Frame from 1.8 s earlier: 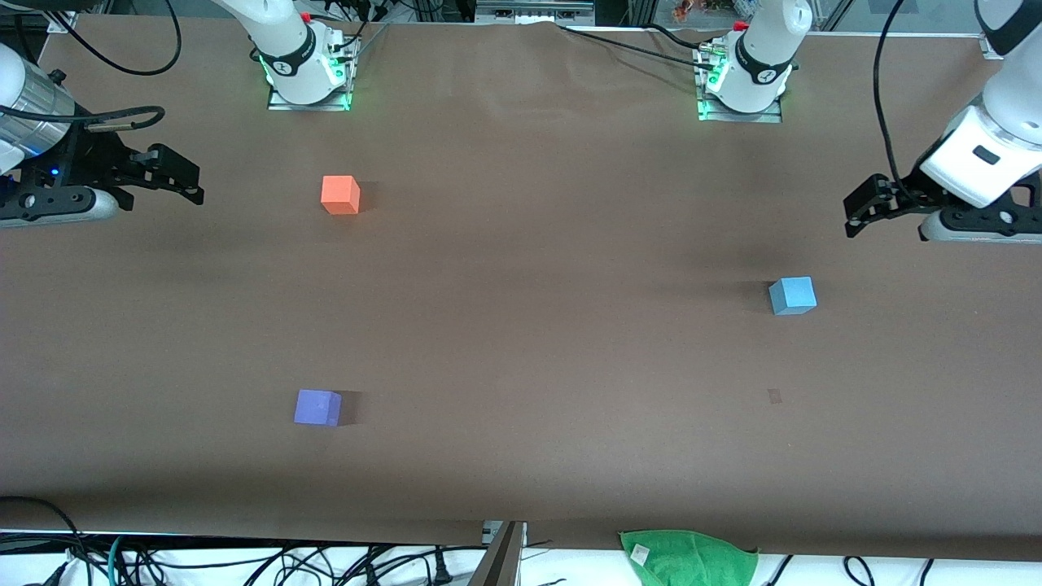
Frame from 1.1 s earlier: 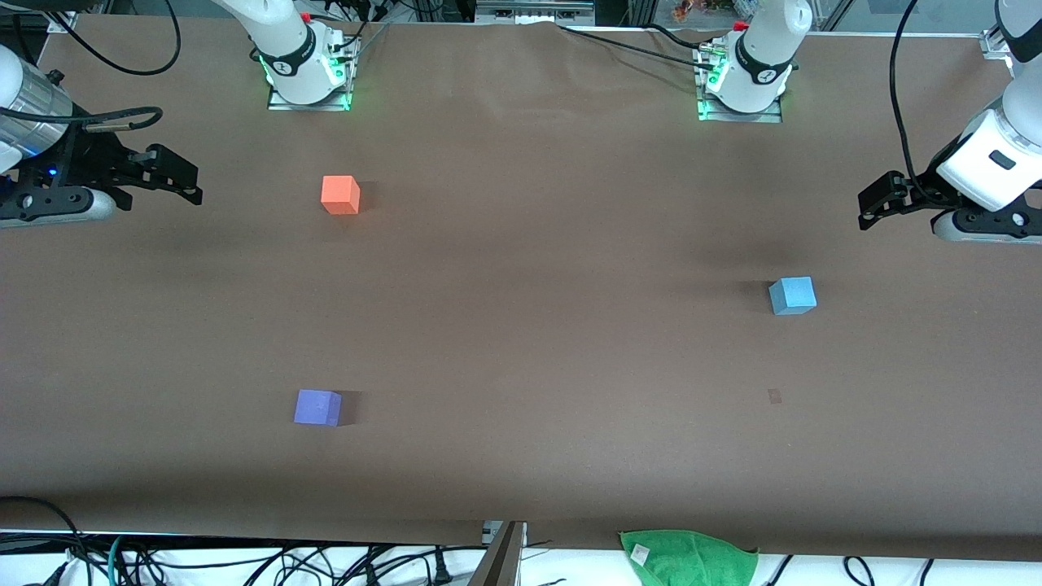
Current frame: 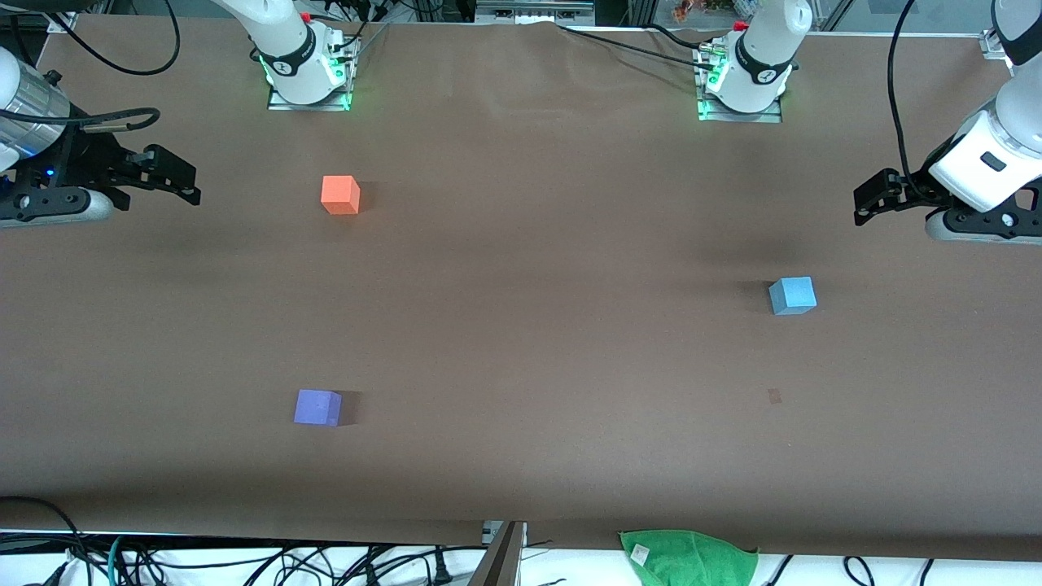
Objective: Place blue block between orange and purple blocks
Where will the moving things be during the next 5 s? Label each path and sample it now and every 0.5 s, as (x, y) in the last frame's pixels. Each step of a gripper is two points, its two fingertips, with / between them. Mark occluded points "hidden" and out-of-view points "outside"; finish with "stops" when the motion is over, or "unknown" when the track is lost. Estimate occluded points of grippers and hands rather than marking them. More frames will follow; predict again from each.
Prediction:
light blue block: (793, 295) (793, 295) (793, 295) (793, 295) (793, 295) (793, 295) (794, 290) (736, 275) hidden hidden hidden
robot's left gripper: (859, 219)/(924, 222) (858, 216)/(924, 219) (838, 247)/(897, 249) (806, 285)/(854, 285) (782, 292)/(825, 292) (767, 299)/(802, 299) (776, 296)/(801, 297) (753, 274)/(783, 280) (571, 252)/(600, 256) (496, 282)/(522, 284) (482, 280)/(516, 282)

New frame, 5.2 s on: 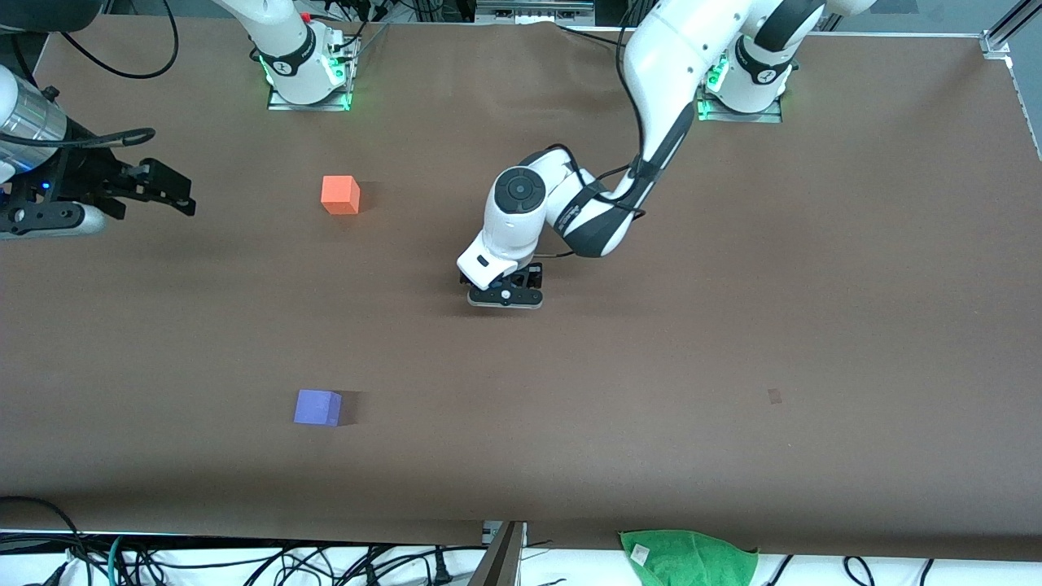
light blue block: hidden (502, 280) (502, 280) (502, 280) (502, 280) (502, 280) (502, 280) (418, 293) (338, 290) stops
robot's left gripper: (477, 286)/(520, 288) (551, 288)/(603, 282) (680, 293)/(736, 287) (797, 263)/(860, 263) (827, 231)/(889, 231) (828, 219)/(888, 217) (835, 221)/(895, 219) (846, 223)/(906, 220) stops
robot's right gripper: (127, 213)/(190, 210) (153, 256)/(213, 253) (238, 252)/(295, 243) (372, 265)/(423, 264) (460, 277)/(505, 282) (479, 281)/(521, 286) (490, 285)/(517, 288) (408, 290)/(436, 291) (310, 288)/(336, 286) (319, 286)/(344, 285) (320, 293)/(347, 293)

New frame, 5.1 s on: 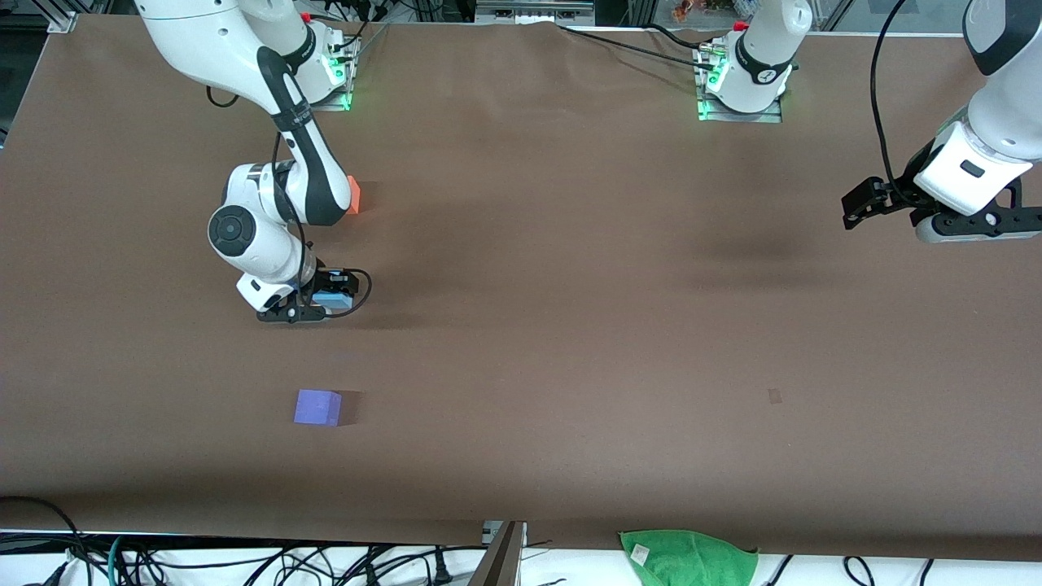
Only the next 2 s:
robot's right gripper: (316, 294)/(349, 293) (297, 296)/(340, 294) (210, 248)/(261, 244) (160, 206)/(218, 202) (136, 207)/(197, 203)

